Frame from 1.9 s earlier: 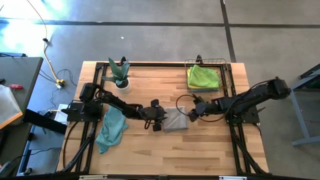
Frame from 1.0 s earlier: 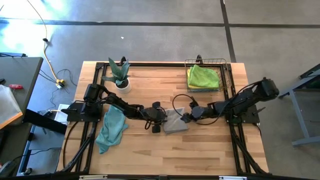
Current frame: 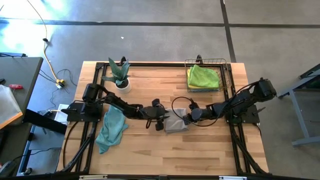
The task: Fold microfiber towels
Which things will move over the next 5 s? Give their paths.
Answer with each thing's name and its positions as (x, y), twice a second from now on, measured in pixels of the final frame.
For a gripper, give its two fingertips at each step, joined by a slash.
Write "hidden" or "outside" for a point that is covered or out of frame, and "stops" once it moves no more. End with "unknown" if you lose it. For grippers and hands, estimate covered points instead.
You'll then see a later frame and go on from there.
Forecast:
gray microfiber towel: (175, 120) (182, 103) (188, 86) (193, 78) (196, 75) (200, 72) (203, 71) stops
teal microfiber towel: (111, 129) (111, 129) (111, 129) (111, 129) (111, 129) (111, 129) (111, 129) (111, 129) (111, 129) (111, 129) (119, 129)
robot's left gripper: (169, 113)/(170, 117) (168, 112)/(169, 116) (163, 108)/(165, 113) (162, 108)/(163, 113) (162, 108)/(163, 113) (162, 108)/(163, 113) (162, 108)/(163, 113) (162, 108)/(163, 113) (159, 107)/(161, 111) (147, 106)/(148, 110) (114, 116)/(116, 119)
robot's right gripper: (184, 119)/(184, 119) (184, 108)/(184, 108) (188, 83)/(188, 83) (197, 70)/(197, 70) (205, 65)/(205, 65) (208, 69)/(208, 69) (211, 70)/(211, 70) (212, 69)/(213, 68) (212, 68)/(217, 66) (193, 69)/(196, 66) (180, 85)/(183, 82)

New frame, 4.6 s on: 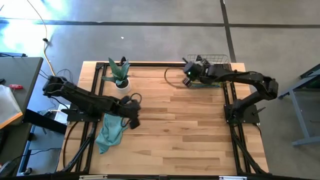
teal microfiber towel: (111, 129) (121, 129) (130, 130) (139, 131) (140, 130) (141, 129) (155, 122) (165, 117) (168, 116) stops
robot's left gripper: (139, 110)/(141, 114) (112, 115)/(115, 118) (124, 120)/(127, 123) (160, 115)/(161, 119) (140, 130)/(141, 134) (129, 132)/(130, 136) (146, 126)/(147, 130) (161, 115)/(161, 119) (150, 132)/(149, 136) (151, 132)/(150, 137) (152, 129)/(152, 133)
robot's right gripper: (190, 72)/(193, 69) (179, 88)/(181, 85) (177, 108)/(179, 103) (178, 111)/(180, 107) (171, 108)/(173, 104) (150, 122)/(150, 118) (162, 119)/(163, 115) (178, 109)/(179, 105) (180, 127)/(180, 123) (180, 123)/(181, 119) (181, 119)/(182, 115)

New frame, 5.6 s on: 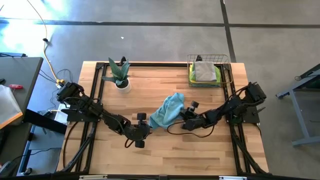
teal microfiber towel: (167, 111) (167, 113) (167, 113) (167, 110) (167, 108) (166, 106) (165, 104) (165, 103) (165, 102) (165, 104) (164, 105)
robot's left gripper: (152, 128)/(152, 132) (153, 128)/(152, 132) (158, 120)/(159, 124) (162, 118)/(163, 122) (164, 113)/(166, 116) (168, 109)/(170, 112) (164, 102)/(167, 104) (168, 102)/(171, 105) (163, 98)/(166, 100) (161, 106)/(161, 106) (161, 112)/(161, 112)
robot's right gripper: (180, 112)/(181, 110) (175, 113)/(175, 113) (176, 105)/(176, 105) (173, 98)/(173, 98) (170, 95)/(170, 95) (168, 91)/(168, 91) (167, 89)/(167, 89) (167, 88)/(167, 88) (166, 89)/(166, 89) (165, 91)/(165, 91) (163, 90)/(163, 90)

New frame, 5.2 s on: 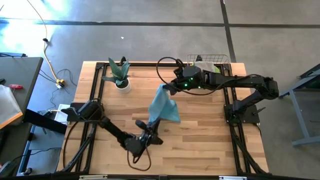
robot's left gripper: (160, 118)/(160, 118) (154, 118)/(158, 121) (149, 116)/(152, 119) (149, 110)/(152, 113) (149, 109)/(152, 112) (147, 104)/(149, 106) (147, 104)/(147, 104) (150, 103)/(150, 103) (145, 105)/(145, 105) (139, 92)/(139, 92) (139, 85)/(139, 85)
robot's right gripper: (163, 87)/(163, 87) (163, 86)/(163, 86) (163, 87)/(163, 87) (163, 87)/(163, 87) (162, 87)/(162, 87) (162, 86)/(162, 86) (163, 87)/(163, 87) (168, 96)/(168, 96) (181, 100)/(181, 100) (184, 97)/(184, 97) (185, 88)/(185, 88)

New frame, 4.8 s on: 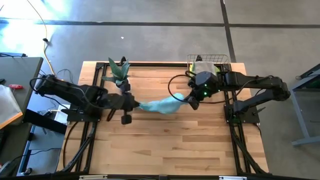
teal microfiber towel: (163, 105) (160, 96) (162, 96) (165, 103) (165, 121) (161, 132) (164, 121) (162, 120) stops
robot's left gripper: (141, 103)/(141, 103) (142, 93)/(142, 93) (136, 74)/(136, 74) (140, 83)/(140, 83) (145, 120)/(145, 120) (146, 118)/(146, 118) (145, 111)/(145, 111) (144, 108)/(144, 108) (144, 104)/(144, 104) stops
robot's right gripper: (184, 100)/(184, 100) (184, 91)/(184, 91) (185, 79)/(185, 79) (190, 86)/(190, 86) (191, 113)/(191, 113) (191, 115)/(191, 115) (186, 107)/(186, 107) (188, 102)/(189, 97) (175, 118)/(175, 114) (180, 107)/(181, 103) (179, 106)/(180, 102)

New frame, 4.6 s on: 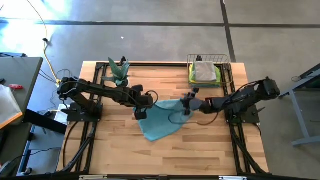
teal microfiber towel: (162, 119) (162, 119) (162, 118) (162, 118) (162, 118) (162, 118) (162, 117) (162, 117) (162, 116) (163, 112) (165, 103)
robot's right gripper: (180, 99)/(181, 95) (183, 114)/(183, 110) (183, 113)/(184, 109) (182, 110)/(183, 106) (181, 112)/(182, 108) (182, 110)/(183, 106) (182, 108)/(183, 105) (184, 102)/(184, 99) (183, 100)/(183, 99) (182, 98)/(182, 98) (187, 98)/(187, 98)

